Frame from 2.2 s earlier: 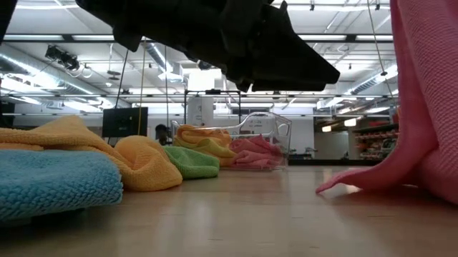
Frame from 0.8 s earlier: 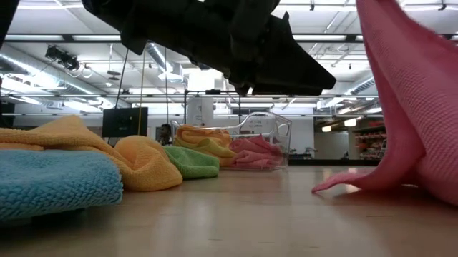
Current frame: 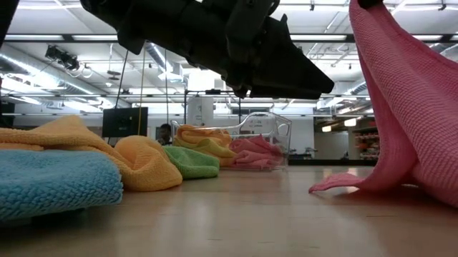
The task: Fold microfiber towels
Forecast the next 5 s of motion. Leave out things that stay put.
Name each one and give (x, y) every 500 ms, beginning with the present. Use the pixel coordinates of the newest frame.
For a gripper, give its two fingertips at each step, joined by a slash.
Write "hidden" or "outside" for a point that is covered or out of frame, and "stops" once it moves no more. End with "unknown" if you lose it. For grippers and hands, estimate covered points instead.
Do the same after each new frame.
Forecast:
pink microfiber towel: (411, 114) (411, 114) (411, 114) (411, 115) (411, 116) (412, 117) (413, 118) (412, 118) (409, 120) (407, 125) (407, 127)
robot's left gripper: (320, 93)/(332, 87) (320, 93)/(331, 87) (321, 93)/(331, 87) (309, 114)/(318, 111) (305, 143)/(313, 143) (331, 179)/(343, 190) (343, 166)/(350, 172) (343, 175)/(351, 181) (326, 192)/(331, 199) (319, 167)/(324, 174) (304, 176)/(306, 191)
robot's right gripper: (361, 7)/(359, 8) (361, 7)/(359, 8) (361, 7)/(359, 8) (362, 9)/(360, 10) (364, 12)/(361, 13) (365, 14)/(362, 15) (365, 15)/(363, 16) (365, 15)/(363, 16) (366, 16)/(363, 17) (368, 24)/(366, 25) (370, 29)/(367, 30)

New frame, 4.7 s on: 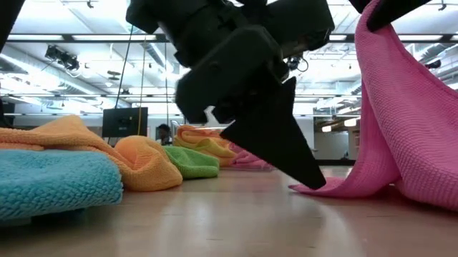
pink microfiber towel: (406, 127) (407, 127) (406, 126) (400, 122) (382, 104) hidden hidden (455, 32) hidden (354, 128) (331, 144)
robot's left gripper: (316, 173)/(321, 184) (301, 184)/(303, 198) (302, 197)/(302, 198) (292, 141)/(292, 141) (285, 26)/(285, 26) outside outside outside outside outside (206, 41)/(206, 41)
robot's right gripper: (370, 29)/(367, 30) (370, 29)/(367, 30) (369, 28)/(367, 29) (372, 19)/(369, 20) outside outside outside outside outside outside (331, 63)/(330, 62)

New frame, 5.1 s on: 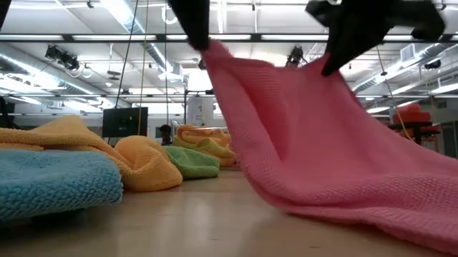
pink microfiber towel: (326, 148) (313, 154) (300, 159) (291, 164) (297, 168) (304, 172) (309, 175) (310, 176) (312, 178) stops
robot's left gripper: (202, 52)/(202, 52) (198, 81)/(197, 81) (168, 98)/(167, 99) (191, 100)/(191, 100) (239, 100)/(239, 100) (259, 121)/(260, 119) (279, 145)/(281, 144) (284, 155)/(285, 154) (284, 154)/(285, 154) (282, 155)/(287, 153) (278, 148)/(281, 146)
robot's right gripper: (325, 74)/(324, 74) (294, 100)/(294, 99) (290, 104)/(289, 104) (300, 108)/(299, 108) (331, 112)/(330, 112) (370, 112)/(369, 113) (395, 111)/(393, 111) (411, 113)/(409, 113) (446, 109)/(432, 111) outside/(442, 113) outside/(438, 103)

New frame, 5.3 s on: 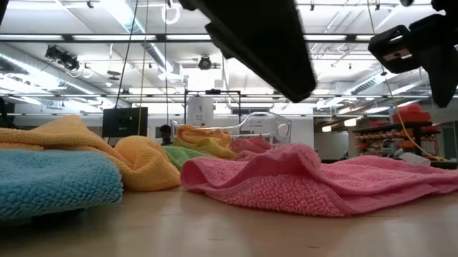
pink microfiber towel: (313, 181) (314, 181) (342, 179) (361, 177) (361, 177) (361, 177) (361, 177) (365, 178) (387, 181) (401, 181) (403, 176)
robot's left gripper: (305, 104)/(309, 98) (254, 146)/(255, 148) (250, 141)/(250, 143) (254, 140)/(255, 142) (259, 138)/(260, 141) (259, 139)/(261, 141) (261, 138)/(263, 141) (264, 137)/(266, 140) (278, 133)/(282, 134) stops
robot's right gripper: outside/(441, 104) outside/(425, 154) (400, 183)/(384, 174) (397, 156)/(386, 147) (421, 130)/(389, 126) outside/(393, 138) (442, 198)/(383, 170) (420, 195)/(409, 190) outside outside outside

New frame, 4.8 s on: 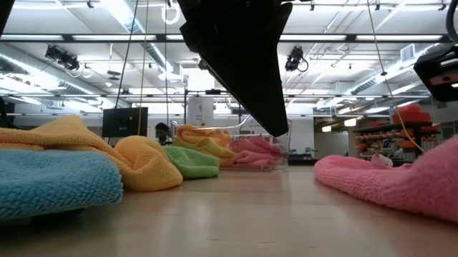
pink microfiber towel: (402, 179) (403, 172) (404, 166) (407, 167) (406, 169) (403, 172) (401, 175) stops
robot's left gripper: (280, 132)/(283, 134) (280, 132)/(284, 133) (285, 130)/(289, 131) (312, 123)/(318, 124) (405, 96)/outside (421, 103)/outside (408, 132)/outside (404, 148)/(407, 149) (374, 150)/(402, 159) (357, 156)/(375, 165) (360, 135)/(391, 147)
robot's right gripper: outside outside (444, 175)/(442, 174) outside/(440, 177) outside/(433, 175) outside/(432, 174) outside/(431, 173) outside/(433, 174) outside/(432, 162) outside/(427, 83) outside/(420, 138)

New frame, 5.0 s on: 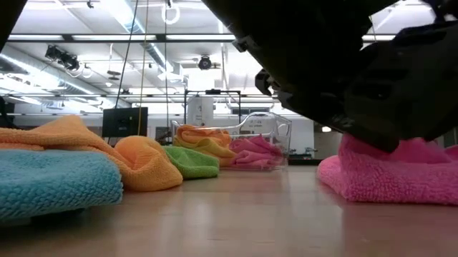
pink microfiber towel: (398, 175) (396, 177) (395, 178) (396, 178) (396, 178) (396, 178) (396, 178) (395, 178) (390, 174) (376, 166) (359, 158)
robot's left gripper: (360, 135)/(391, 147) (337, 115)/(364, 141) (338, 140)/(355, 157) (356, 103)/(370, 117) (328, 124)/(336, 138) (316, 129)/(323, 144) (322, 127)/(328, 142) (321, 128)/(327, 142) (320, 129)/(325, 142) (316, 132)/(321, 143) (315, 133)/(319, 143)
robot's right gripper: outside/(420, 138) outside/(408, 142) outside/(410, 147) outside/(423, 150) outside/(453, 145) (425, 140)/(406, 140) (395, 169)/(381, 170) (399, 186)/(388, 184) (392, 177)/(391, 176) (353, 138)/(353, 138) (355, 126)/(355, 126)

